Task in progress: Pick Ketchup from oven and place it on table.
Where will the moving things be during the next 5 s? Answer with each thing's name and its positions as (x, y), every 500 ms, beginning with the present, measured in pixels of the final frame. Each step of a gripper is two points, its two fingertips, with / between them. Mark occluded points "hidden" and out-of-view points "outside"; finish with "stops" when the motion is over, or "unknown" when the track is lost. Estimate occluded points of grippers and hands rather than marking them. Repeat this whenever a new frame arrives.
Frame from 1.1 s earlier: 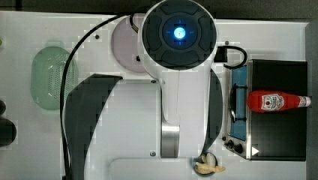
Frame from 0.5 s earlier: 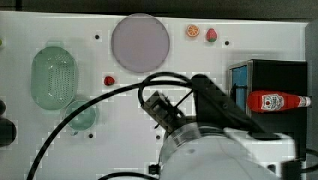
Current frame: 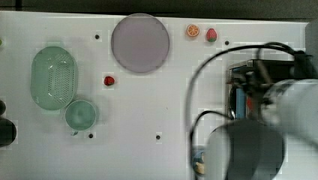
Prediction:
red ketchup bottle: (276, 101) (276, 101) (276, 102) (275, 103) (275, 102) (275, 100) (257, 78) (211, 36) hidden hidden hidden
gripper: (256, 114)/(238, 82) (286, 118)/(277, 90) (290, 113)/(288, 85) (278, 118)/(277, 93) (276, 112)/(275, 93) (278, 114)/(273, 96) (280, 83)/(268, 63) (205, 62)/(184, 51) (159, 86)/(141, 80) (168, 96)/(152, 88) (176, 114)/(162, 107)

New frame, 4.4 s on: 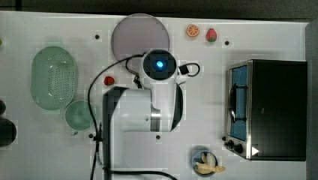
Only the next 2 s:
gripper: (164, 94)/(148, 87) (176, 112)/(162, 105) (179, 113)/(161, 102) (184, 95)/(165, 78) (202, 97)/(175, 69)

